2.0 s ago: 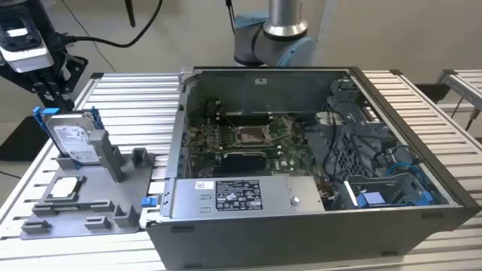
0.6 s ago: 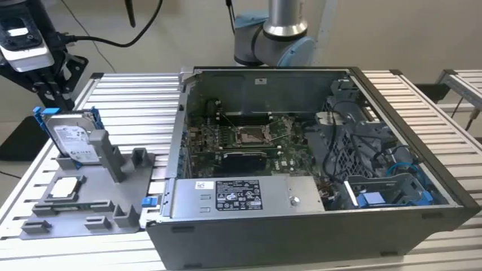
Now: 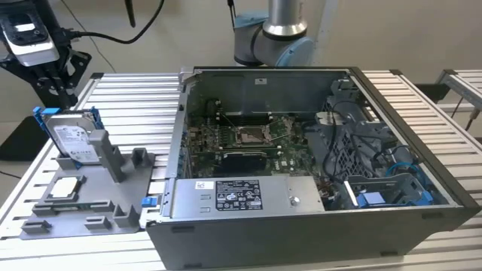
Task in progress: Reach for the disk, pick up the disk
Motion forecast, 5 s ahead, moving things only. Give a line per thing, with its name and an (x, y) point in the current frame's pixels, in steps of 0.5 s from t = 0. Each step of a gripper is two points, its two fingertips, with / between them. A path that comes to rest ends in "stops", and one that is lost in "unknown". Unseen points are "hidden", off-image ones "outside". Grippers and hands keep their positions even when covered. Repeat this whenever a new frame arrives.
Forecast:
gripper: (71, 105)/(71, 105) (73, 100)/(73, 100) (68, 97)/(68, 97) (60, 96)/(60, 96) (51, 96)/(51, 96) (48, 96)/(48, 96) (45, 97)/(45, 97) (42, 99)/(42, 99) stops

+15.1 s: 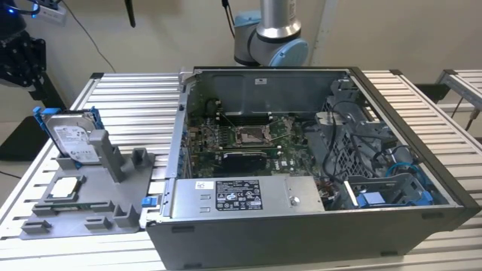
gripper: (41, 99)/(41, 99) (50, 81)/(24, 107) (51, 81)/(24, 108) (51, 82)/(24, 108) (52, 83)/(25, 109) (53, 85)/(26, 111) (54, 87)/(28, 113) (55, 90)/(30, 116) (57, 93)/(32, 120) (59, 96)/(35, 123) (61, 100)/(39, 126)

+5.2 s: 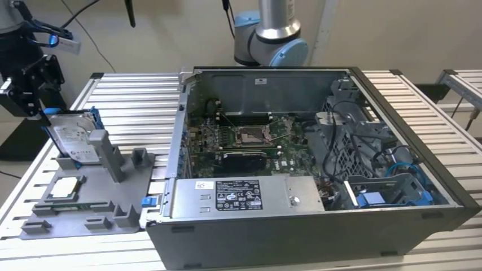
gripper: (62, 101)/(40, 128) (63, 104)/(42, 130) (64, 106)/(44, 133) (64, 106)/(44, 133) (64, 106)/(44, 133) (65, 108)/(45, 135) (66, 109)/(47, 136) (67, 111)/(48, 138) (69, 114)/(50, 141) (70, 117)/(52, 144) (71, 118)/(53, 145)

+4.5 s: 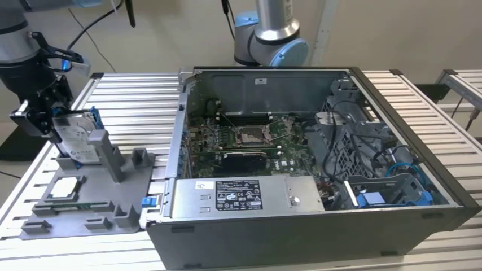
gripper: (70, 117)/(52, 144) (71, 118)/(53, 145) (72, 119)/(54, 147) (73, 121)/(54, 148) (73, 121)/(55, 148) (73, 121)/(55, 149) (67, 138)/(67, 138) stops

